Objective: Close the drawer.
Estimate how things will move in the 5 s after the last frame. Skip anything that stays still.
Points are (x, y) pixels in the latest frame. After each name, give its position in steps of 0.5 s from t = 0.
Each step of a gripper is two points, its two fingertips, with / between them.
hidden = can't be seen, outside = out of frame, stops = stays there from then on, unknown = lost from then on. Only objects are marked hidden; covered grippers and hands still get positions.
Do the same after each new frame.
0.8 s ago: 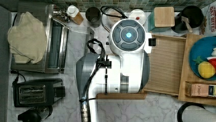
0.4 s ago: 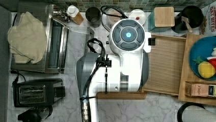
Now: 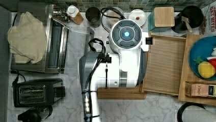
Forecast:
wooden drawer with black handle: (164, 64) (164, 64) (164, 64) (164, 64) (164, 64) (165, 64) (168, 65) (180, 66) (191, 67) (197, 68) (200, 68)
gripper: (122, 50)/(119, 48) (125, 50)/(122, 49) (126, 56)/(123, 56) (129, 54)/(126, 53) (132, 60)/(129, 59) (138, 62)/(135, 62) (142, 63)/(139, 62) (153, 64)/(150, 64) (165, 66)/(163, 65) (173, 67)/(170, 66) (174, 66)/(171, 66)

